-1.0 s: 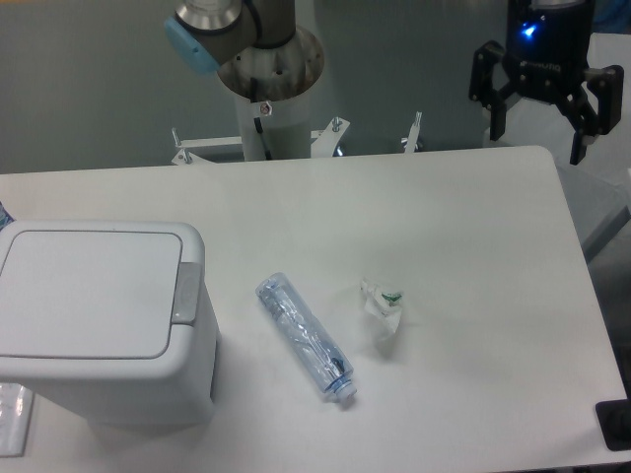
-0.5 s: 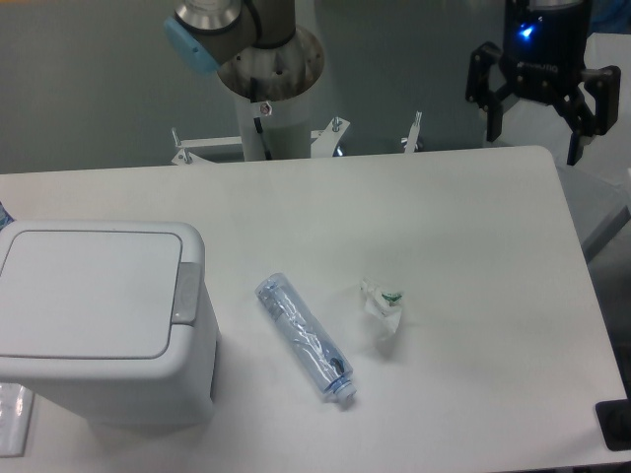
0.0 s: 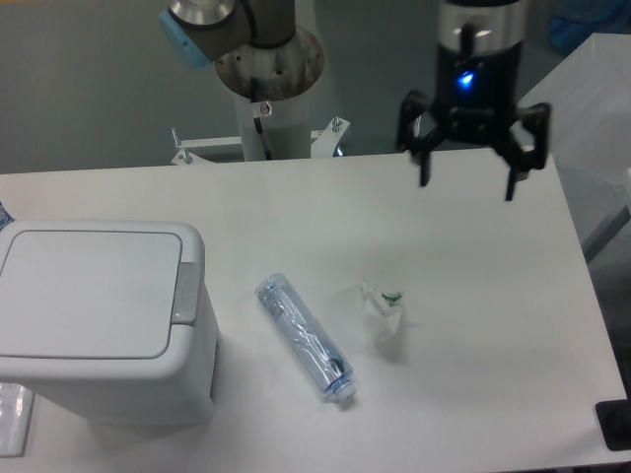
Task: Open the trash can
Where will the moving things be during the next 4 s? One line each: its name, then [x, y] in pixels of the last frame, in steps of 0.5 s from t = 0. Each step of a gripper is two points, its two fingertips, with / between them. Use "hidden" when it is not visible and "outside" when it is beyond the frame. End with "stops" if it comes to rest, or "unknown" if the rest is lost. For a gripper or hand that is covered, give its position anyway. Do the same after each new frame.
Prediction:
white trash can lid: [87, 294] [87, 294] [87, 294] [87, 294] [87, 294] [87, 294] [87, 294] [37, 277] [10, 268]
gripper: [513, 192]/[434, 180] [432, 236]/[351, 238] [369, 252]/[292, 255] [307, 291]/[232, 300] [279, 292]/[205, 302] [273, 293]/[200, 304] [267, 294]/[195, 304] [267, 296]/[195, 307] [298, 294]/[211, 303]

